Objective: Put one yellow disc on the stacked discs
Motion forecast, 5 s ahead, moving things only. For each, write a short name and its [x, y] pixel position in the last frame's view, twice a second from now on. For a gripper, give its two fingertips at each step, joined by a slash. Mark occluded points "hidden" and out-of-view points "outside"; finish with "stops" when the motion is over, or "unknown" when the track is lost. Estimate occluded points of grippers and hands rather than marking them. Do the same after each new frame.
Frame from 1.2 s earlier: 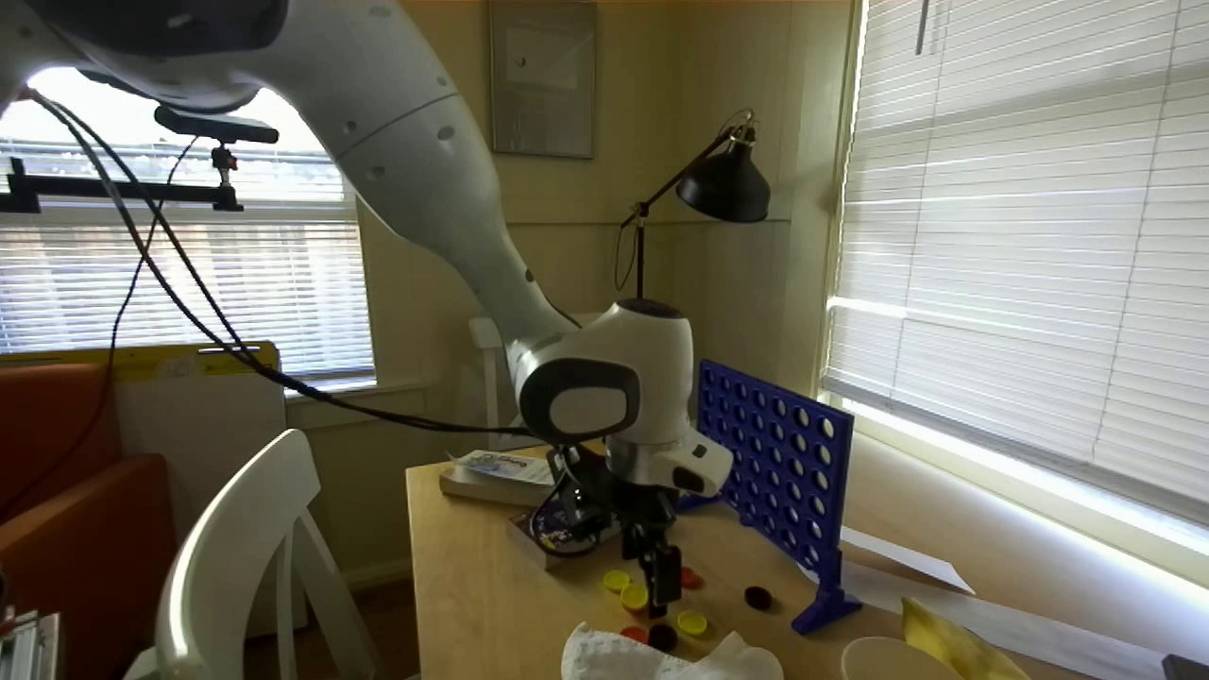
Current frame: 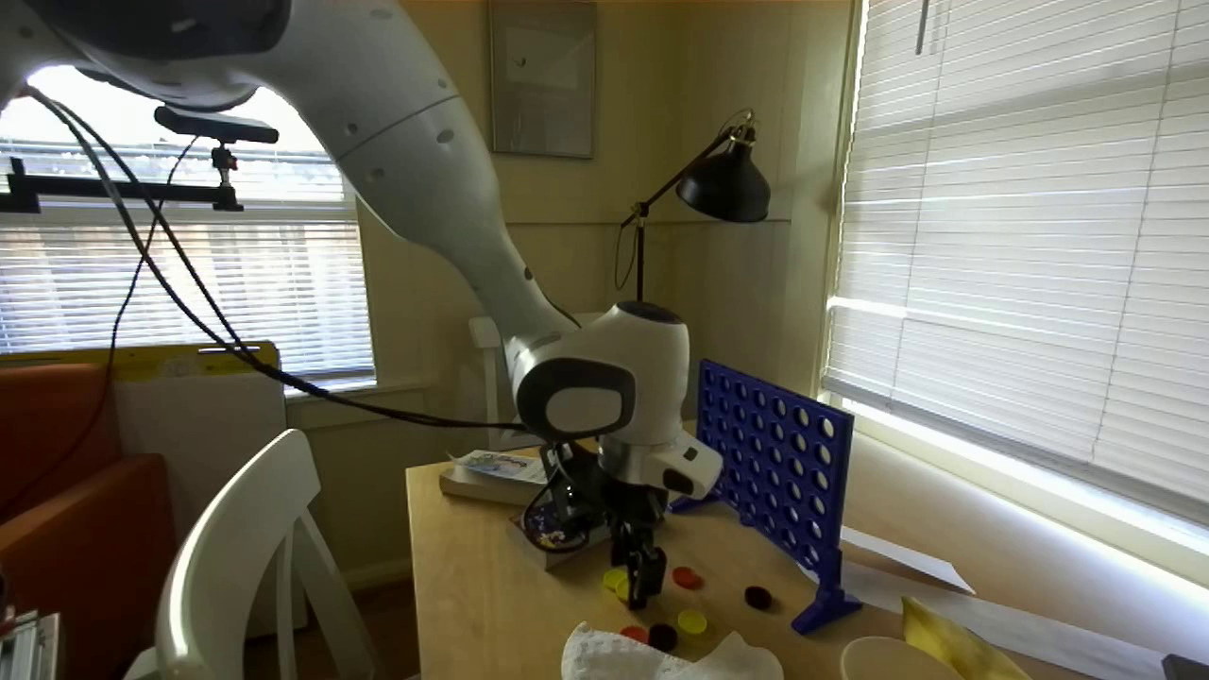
gripper: [637, 607]/[620, 568] [636, 604]/[621, 566] [635, 602]/[622, 565] [637, 593]/[625, 558] [643, 598]/[630, 562] [655, 593]/[629, 563] stops

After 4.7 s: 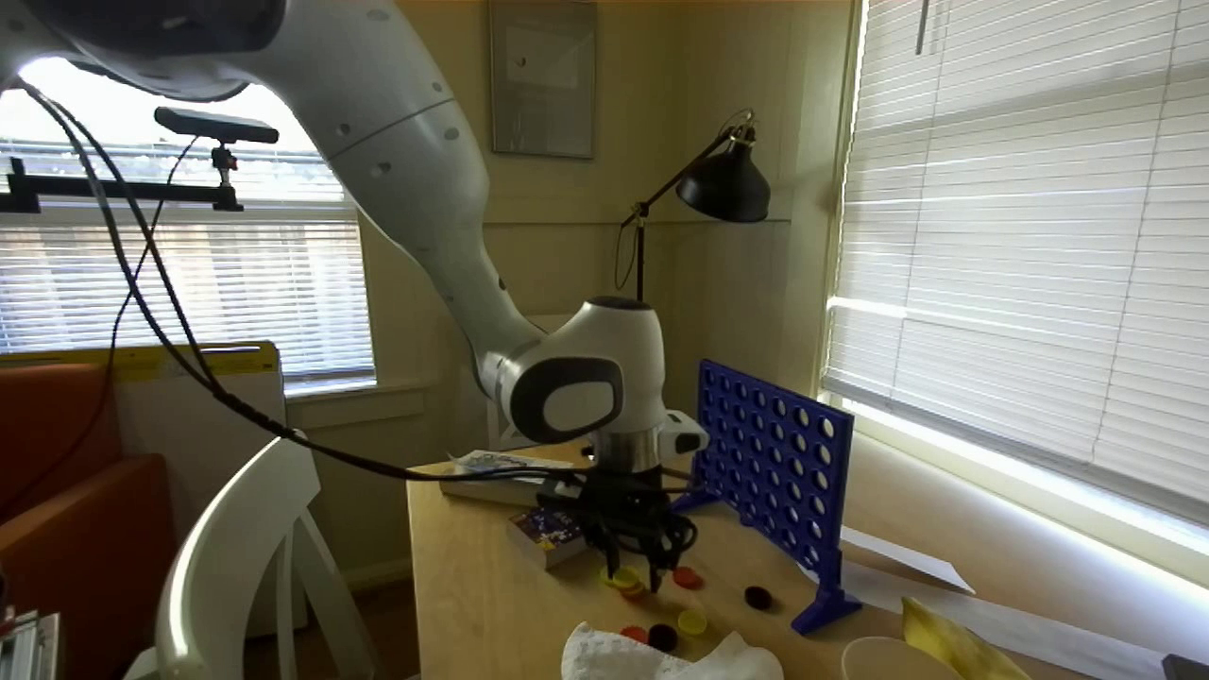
gripper: [656, 587]/[616, 576] [657, 586]/[620, 575] [656, 590]/[620, 579] [652, 594]/[621, 583] [650, 596]/[619, 584] [644, 597]/[618, 588] [645, 600]/[612, 587] [659, 590]/[596, 566] [630, 580]/[575, 543] [628, 569]/[584, 524] [626, 570]/[583, 524]

